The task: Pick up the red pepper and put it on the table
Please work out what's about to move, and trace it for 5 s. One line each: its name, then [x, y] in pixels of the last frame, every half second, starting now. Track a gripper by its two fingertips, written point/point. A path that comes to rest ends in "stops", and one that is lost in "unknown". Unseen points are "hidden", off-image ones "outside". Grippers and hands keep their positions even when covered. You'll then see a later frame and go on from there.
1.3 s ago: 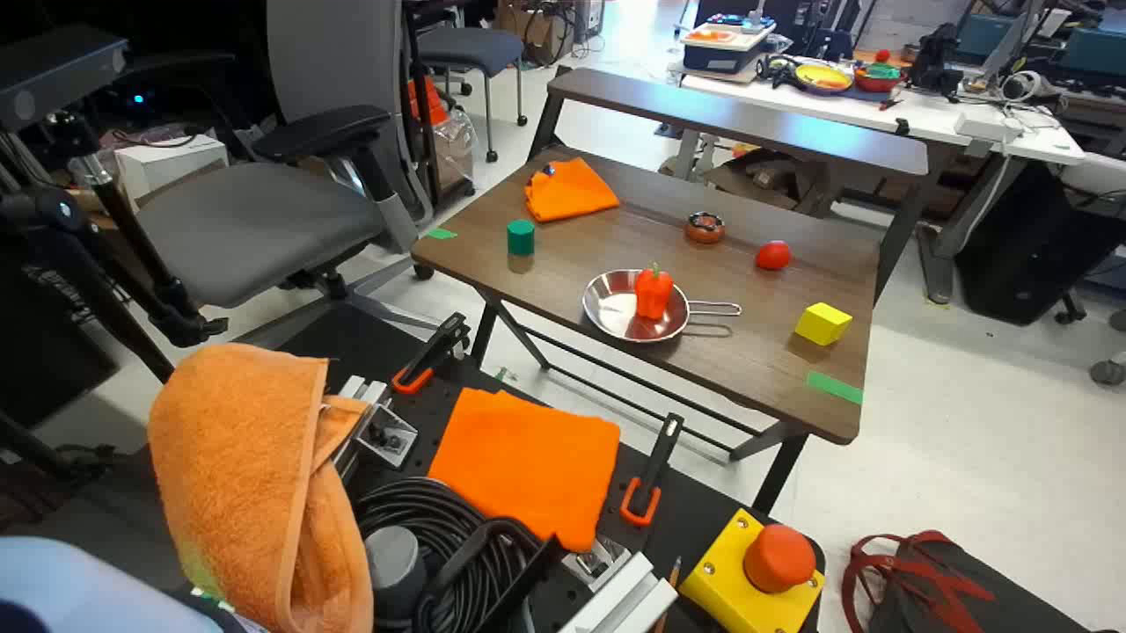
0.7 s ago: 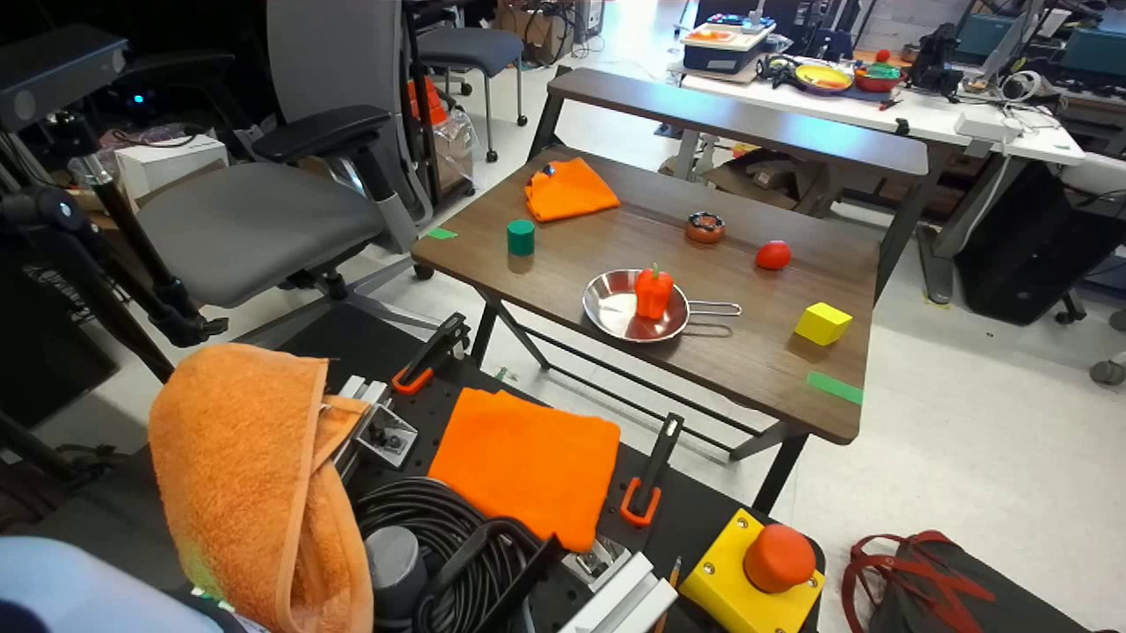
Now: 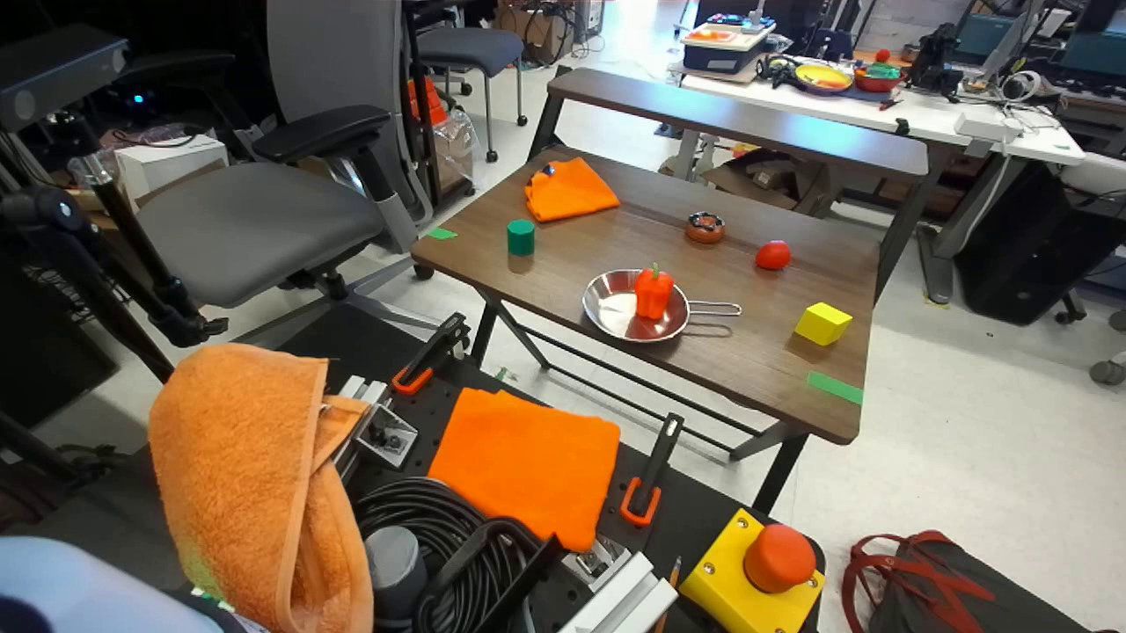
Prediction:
red bell pepper: [653, 294] [653, 294] [653, 294] [653, 294] [653, 294] [653, 292] [655, 261] [658, 230] [665, 205] [684, 194] [697, 189]
gripper: [1090, 30]/[823, 26] [955, 141]/[786, 118] [833, 163]/[725, 136] [741, 198]/[663, 176] [704, 249]/[634, 231] [695, 273]/[630, 258] [685, 288]/[632, 276] [672, 287]/[639, 280] [690, 179]/[657, 167] [731, 130]/[701, 119] [714, 204]/[687, 192]

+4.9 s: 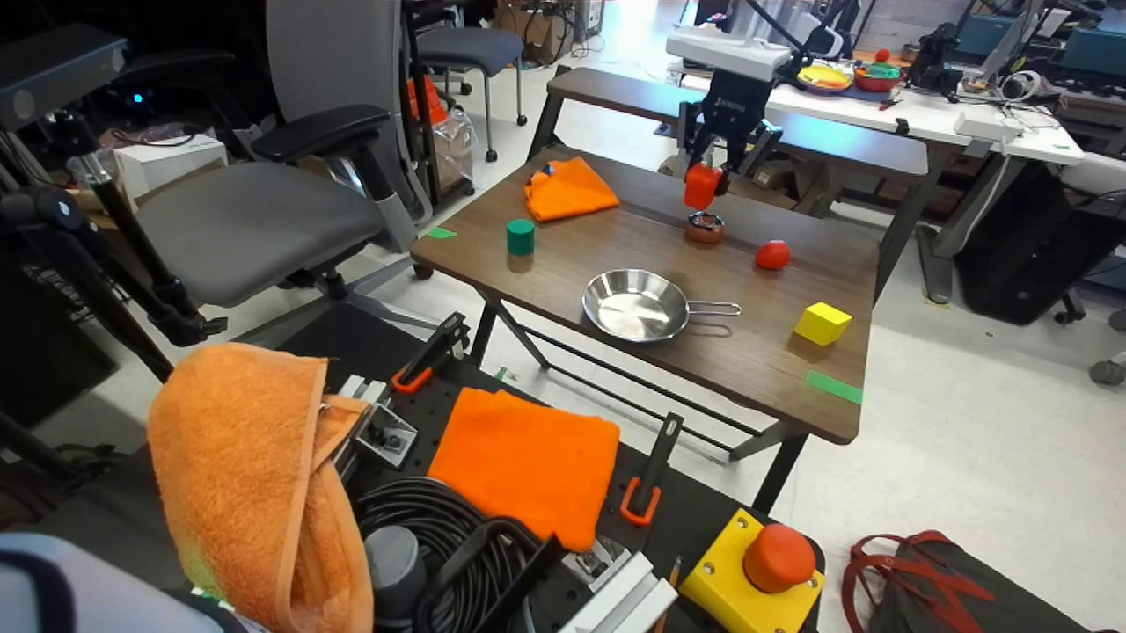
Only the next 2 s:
red bell pepper: [700, 185] [677, 218] [669, 240] [664, 249] [660, 251]
gripper: [718, 196]/[691, 185] [693, 228]/[667, 218] [683, 256]/[657, 245] [700, 243]/[655, 225] [730, 179]/[667, 158]

